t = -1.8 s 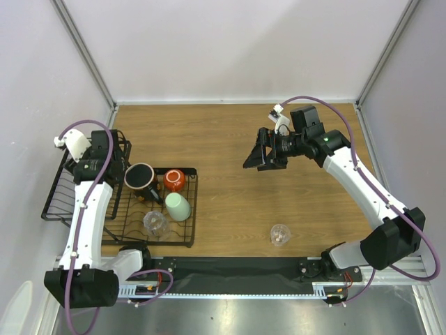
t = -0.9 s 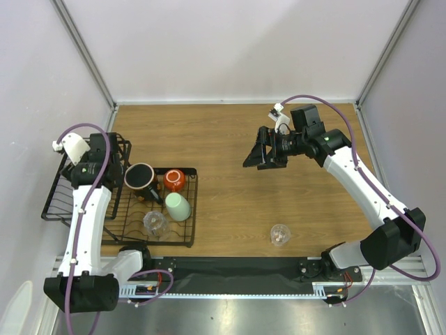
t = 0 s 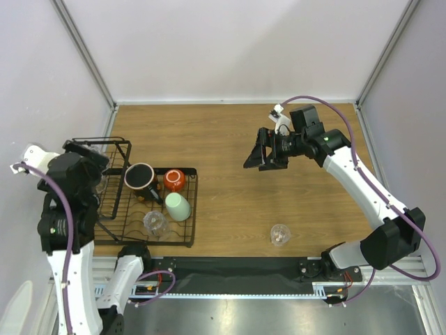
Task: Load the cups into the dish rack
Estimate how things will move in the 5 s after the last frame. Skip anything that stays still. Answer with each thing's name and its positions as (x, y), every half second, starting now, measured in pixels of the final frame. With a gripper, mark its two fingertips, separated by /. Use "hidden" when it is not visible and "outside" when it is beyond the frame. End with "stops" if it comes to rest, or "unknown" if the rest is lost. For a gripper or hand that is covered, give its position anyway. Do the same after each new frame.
clear glass cup: (280, 234) (280, 234) (280, 234) (280, 234) (280, 234) (265, 185) (253, 154) (243, 138) (236, 125) (232, 127) (229, 129)
robot's left gripper: (79, 174)/(94, 151) (129, 153)/(146, 139) (184, 168)/(201, 160) (193, 179)/(210, 170) (196, 181)/(212, 171) (208, 170)/(218, 155) (215, 137)/(227, 132) (190, 124)/(202, 127) (212, 123)/(222, 125) (218, 123)/(227, 125) (223, 121)/(230, 123)
robot's right gripper: (245, 166)/(259, 169) (259, 197)/(276, 201) (261, 223)/(278, 224) (263, 233)/(277, 233) (271, 235)/(271, 235) (261, 185)/(261, 185) (243, 146)/(243, 146) (244, 127)/(244, 127) (245, 120)/(245, 120) (241, 120)/(241, 120) (239, 124)/(239, 124)

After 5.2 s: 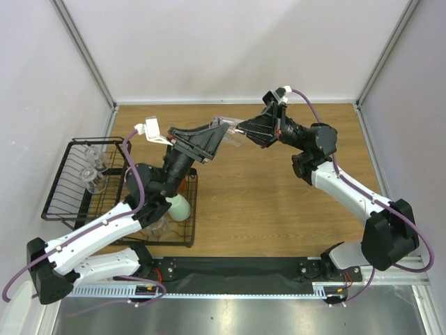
clear glass cup: (227, 131) (214, 129) hidden hidden hidden hidden hidden hidden hidden hidden hidden
robot's left gripper: (222, 122)/(227, 123) (203, 120)/(214, 119) (120, 139)/(137, 132) (77, 179)/(93, 167) (79, 187)/(95, 177) (77, 186)/(92, 175) (73, 192)/(88, 181) (76, 192)/(89, 181) (74, 194)/(87, 183) (74, 195)/(87, 184) (74, 198)/(90, 184)
robot's right gripper: (236, 126)/(236, 126) (244, 123)/(241, 142) (247, 140)/(253, 155) (235, 142)/(242, 156) (230, 141)/(238, 155) (230, 141)/(238, 155) (230, 137)/(238, 151) stops

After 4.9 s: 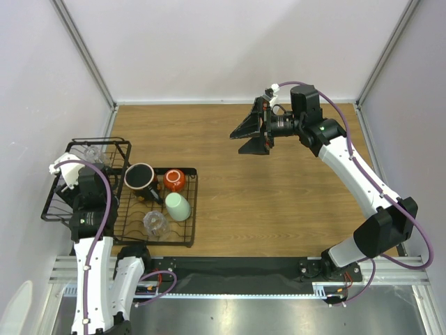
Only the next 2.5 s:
clear glass cup: (155, 223) (160, 223) (166, 222) stops
robot's left gripper: (74, 198)/(90, 184) (74, 202)/(94, 185) (65, 201)/(87, 182) (58, 194)/(80, 171) (83, 158)/(105, 138) (133, 147)/(154, 136)
robot's right gripper: (230, 137)/(238, 151) (231, 137)/(239, 151) (231, 137)/(239, 151) (231, 137)/(239, 151) (235, 139)/(244, 154) (245, 164)/(259, 175)

